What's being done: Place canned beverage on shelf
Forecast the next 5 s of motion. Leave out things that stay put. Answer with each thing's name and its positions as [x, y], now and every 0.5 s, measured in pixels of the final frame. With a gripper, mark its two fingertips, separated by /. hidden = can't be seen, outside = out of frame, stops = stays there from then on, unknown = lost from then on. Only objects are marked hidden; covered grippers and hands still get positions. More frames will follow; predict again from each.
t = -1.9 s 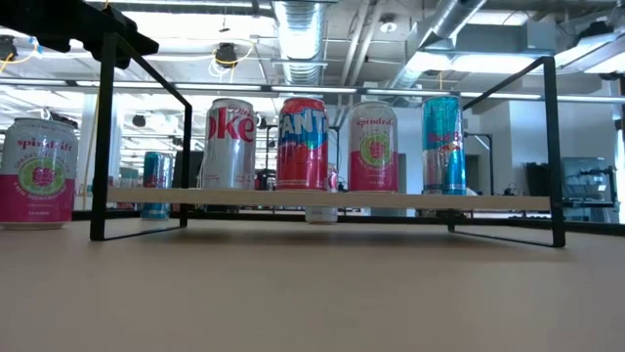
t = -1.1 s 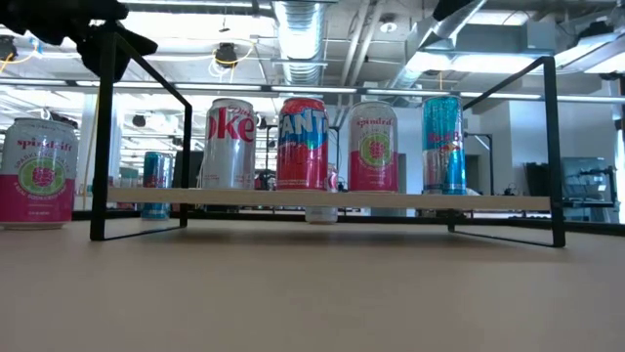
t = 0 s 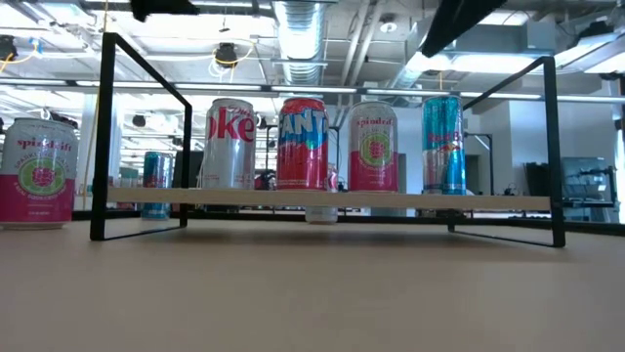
robot's left gripper: [206, 14]/[209, 1] [289, 102]/[299, 95] [318, 124]/[331, 119] [316, 134]/[335, 129] [315, 136]/[332, 132] [303, 134]/[319, 124] [314, 166]/[328, 161] [320, 165]/[334, 162] [318, 165]/[332, 163] [317, 168]/[330, 166] [318, 177]/[329, 177]
robot's right gripper: [454, 33]/[425, 57] [466, 52]/[431, 70] [495, 99]/[454, 99] [479, 92]/[448, 95] [477, 91]/[447, 93] [478, 83]/[446, 88] [482, 82]/[448, 88] [478, 89]/[445, 93] stops

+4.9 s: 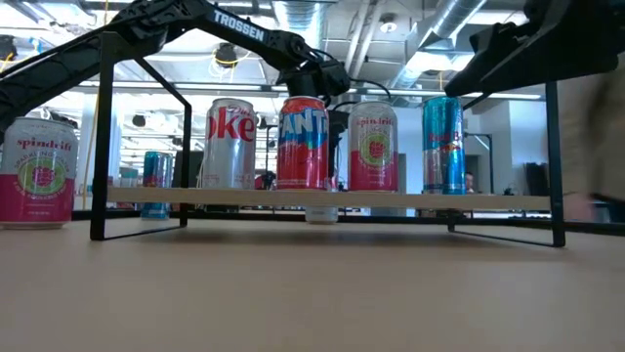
silver Diet Coke can: [321, 194] [321, 177] [315, 106] [296, 47] [261, 59] [225, 71] [205, 89] [216, 106] [210, 116] [207, 119] [207, 121]
robot's left gripper: [318, 177]/[329, 177] [319, 175]/[328, 175] [313, 100]/[320, 93] outside outside [237, 25]/outside [220, 74]/[202, 52] [224, 86]/[209, 68] [223, 95]/[206, 79] [218, 102]/[201, 88] [219, 104]/[201, 88]
robot's right gripper: [478, 89]/[445, 93] [479, 90]/[445, 93] [479, 90]/[445, 93] [475, 80]/[443, 87] [473, 76]/[442, 85] [473, 76]/[442, 84] [468, 70]/[438, 80] stops

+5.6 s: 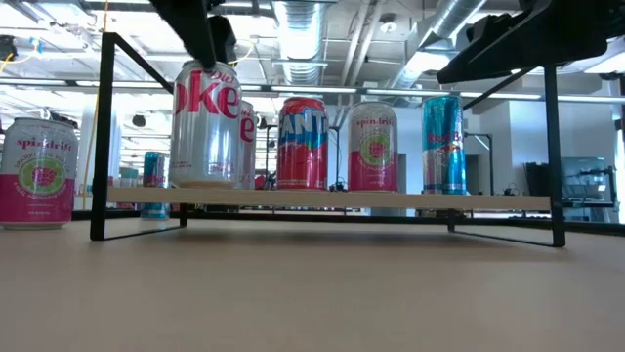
robot's left gripper: [227, 92]/[211, 71] [232, 9]/outside outside outside outside outside outside outside outside outside outside
robot's right gripper: [468, 70]/[438, 79] [468, 71]/[438, 80] [473, 69]/[440, 81] [445, 39]/[419, 54] [412, 52]/[397, 59] [397, 42]/[386, 46] outside/[382, 3] outside outside outside outside

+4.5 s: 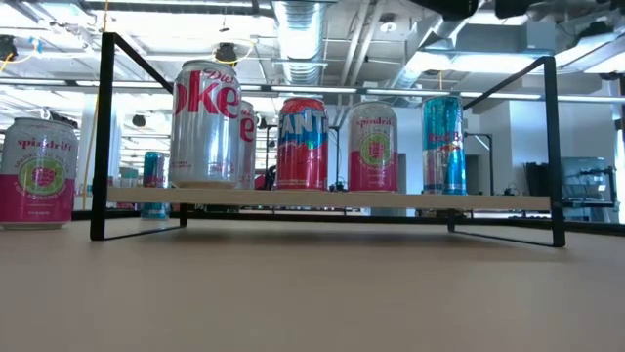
red Fanta can: hidden hidden hidden hidden hidden hidden [270, 6] [298, 51] [304, 89] [298, 111] [297, 121]
robot's left gripper: outside outside outside outside outside outside outside [278, 47]/[306, 8] [275, 82]/[306, 59] [273, 93]/[303, 75] [273, 108]/[303, 93]
robot's right gripper: outside outside outside outside outside outside outside outside outside/[409, 10] stops

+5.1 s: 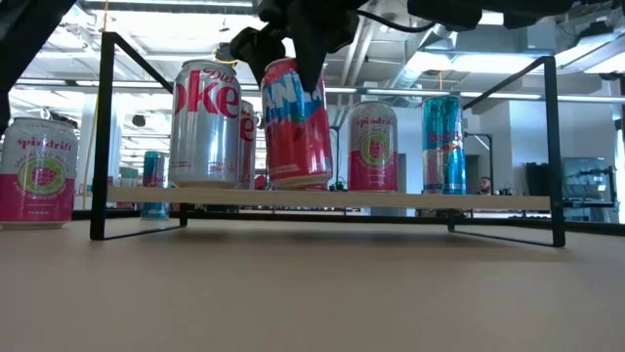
red Fanta can: [297, 122] [298, 122] [299, 123] [299, 124] [299, 125] [298, 127] [298, 129] [298, 129] [306, 128] stops
robot's left gripper: [272, 107]/[303, 92] [272, 108]/[304, 92] [275, 109]/[307, 95] [273, 109]/[309, 95] [270, 107]/[310, 93] [270, 107]/[310, 93] [266, 106]/[313, 89] [264, 105]/[314, 87] [271, 103]/[325, 79] [259, 102]/[311, 81] [277, 79]/[328, 46]

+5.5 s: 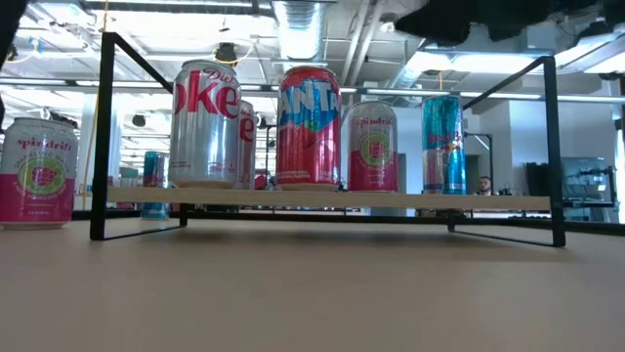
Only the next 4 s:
robot's left gripper: [248, 0]/outside outside outside outside [149, 18]/outside [67, 73]/[88, 64] [50, 116]/[55, 107] [51, 127]/[52, 120] [53, 139]/[54, 134]
robot's right gripper: [423, 13]/[394, 29] [357, 61]/[354, 63] [359, 77]/[359, 77] [341, 109]/[341, 109] [353, 103]/[353, 103] [377, 42]/[376, 43] [379, 47]/[378, 48] [385, 44]/[384, 45] [385, 44]/[384, 45]

